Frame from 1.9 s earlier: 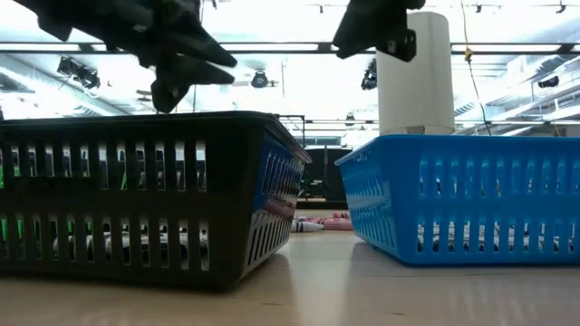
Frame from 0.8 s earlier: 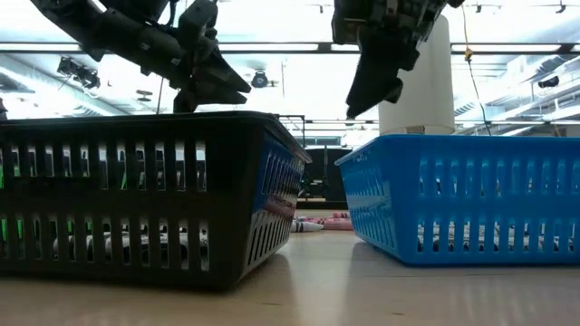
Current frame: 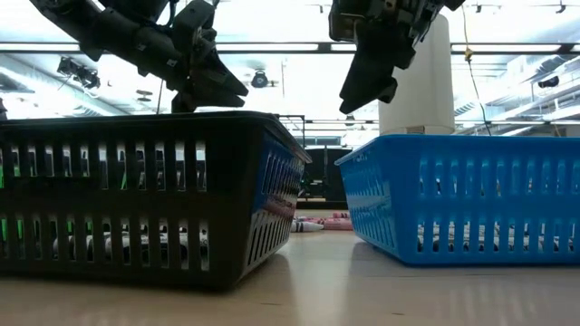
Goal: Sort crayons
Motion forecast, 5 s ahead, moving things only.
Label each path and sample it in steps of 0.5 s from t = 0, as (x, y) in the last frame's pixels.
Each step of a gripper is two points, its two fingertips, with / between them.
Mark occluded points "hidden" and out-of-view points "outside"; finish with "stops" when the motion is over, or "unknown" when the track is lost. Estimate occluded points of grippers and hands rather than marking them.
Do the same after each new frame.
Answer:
robot's right gripper: (343, 100)/(343, 113) (362, 108)/(359, 120) (371, 128)/(366, 142) (357, 140)/(353, 151) (379, 192)/(374, 192) (394, 213)/(387, 213) (394, 221)/(390, 221) (387, 219)/(386, 220) (381, 215)/(380, 216) (388, 224)/(386, 223) (389, 224)/(389, 224)

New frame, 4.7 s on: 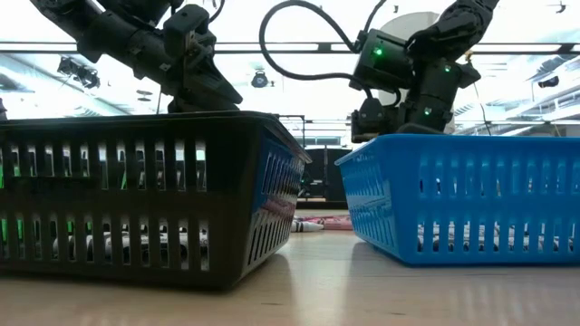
pink crayon: hidden hidden (423, 128) (326, 77) (275, 44) (271, 41) (271, 41) (175, 75) hidden hidden hidden
robot's left gripper: (240, 111)/(242, 101) (239, 111)/(242, 101) (239, 112)/(241, 103) (237, 80)/(235, 65) (259, 44)/(258, 29) (262, 38)/(261, 22) (261, 31)/(261, 30) (200, 72)/(200, 70) outside (57, 118)/(54, 91) (168, 156)/(176, 144)
robot's right gripper: (389, 224)/(387, 224) (400, 221)/(399, 221) (461, 128)/(460, 130) (353, 80)/(352, 82) (282, 51)/(283, 53) (282, 49)/(282, 52) (282, 46)/(283, 50) (312, 67)/(313, 88) (318, 91)/(321, 106) (311, 87)/(314, 101) (305, 87)/(311, 101)

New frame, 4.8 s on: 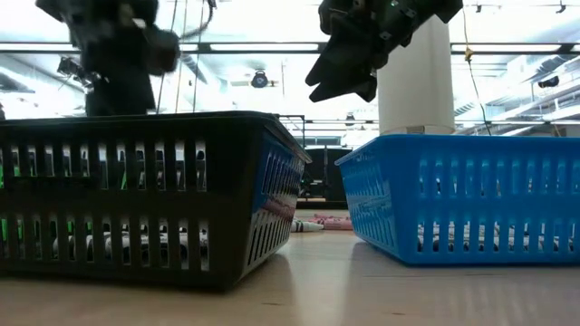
pink crayon: hidden hidden hidden hidden hidden hidden hidden (134, 108) (60, 90) hidden hidden
robot's left gripper: (147, 129)/(152, 112) (183, 197)/(193, 192) (217, 196)/(232, 194) (207, 209)/(230, 207) (204, 219)/(213, 219) (205, 215)/(205, 215) (199, 170)/(199, 169) (138, 100)/(138, 100) (28, 106)/(28, 106) (17, 191)/(18, 186) (124, 133)/(127, 114)
robot's right gripper: (307, 86)/(311, 100) (307, 93)/(316, 106) (310, 91)/(318, 104) (318, 80)/(326, 92) (317, 79)/(325, 91) (317, 80)/(325, 92) (317, 80)/(325, 92) (323, 88)/(331, 98) (328, 90)/(335, 102) (320, 81)/(328, 95) (313, 72)/(321, 87)

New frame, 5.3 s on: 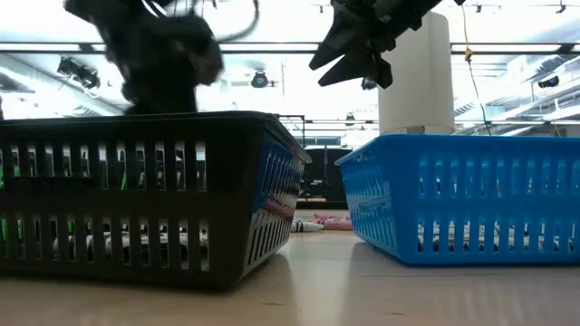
gray crayon: hidden hidden hidden hidden hidden hidden (139, 79) (76, 83) (42, 112) hidden hidden
robot's left gripper: (193, 161)/(201, 150) (235, 206)/(246, 199) (225, 224)/(236, 222) (211, 224)/(214, 225) (219, 205)/(219, 205) (187, 132)/(188, 132) (133, 80)/(132, 79) (60, 88)/(60, 88) outside outside outside
robot's right gripper: (311, 70)/(319, 85) (309, 68)/(317, 83) (307, 67)/(316, 81) (307, 65)/(315, 80) (307, 65)/(315, 80) (322, 40)/(328, 53) (318, 48)/(325, 60) stops

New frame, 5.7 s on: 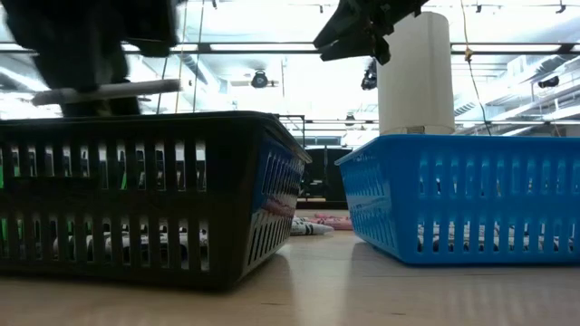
gray crayon: (106, 92) (122, 160) (137, 227) (140, 241) stops
robot's left gripper: (94, 101)/(92, 96) (176, 122)/(172, 111) (174, 129)/(160, 95) (237, 140)/(233, 124) (261, 169)/(258, 163) (276, 190)/(284, 188) (276, 213)/(284, 211) (268, 226)/(275, 226) (264, 225)/(265, 225) (257, 158)/(257, 157) (245, 115)/(244, 113)
robot's right gripper: (315, 48)/(321, 59) (313, 44)/(320, 57) (314, 45)/(320, 58) (323, 59)/(332, 70) (339, 70)/(348, 79) (337, 67)/(346, 76) (335, 65)/(345, 75) (335, 64)/(344, 74) (333, 62)/(342, 72) stops

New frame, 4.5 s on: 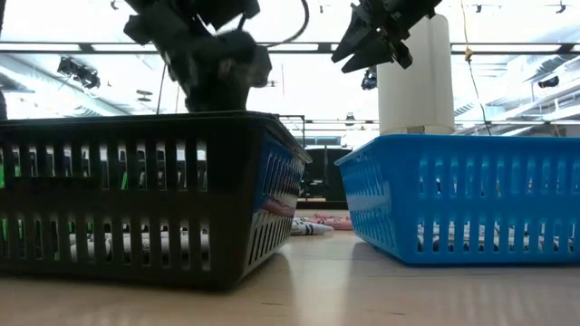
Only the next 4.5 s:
gray crayon: hidden hidden (207, 88) (198, 114) (184, 170) (170, 227) (168, 238) stops
robot's left gripper: (257, 158)/(257, 157) (245, 115)/(244, 113) (231, 90)/(230, 86) (226, 126)/(222, 112) (270, 142)/(268, 116) (287, 186)/(295, 181) (284, 225)/(292, 221) (266, 241)/(270, 241) (265, 239)/(265, 239) (256, 156)/(256, 155)

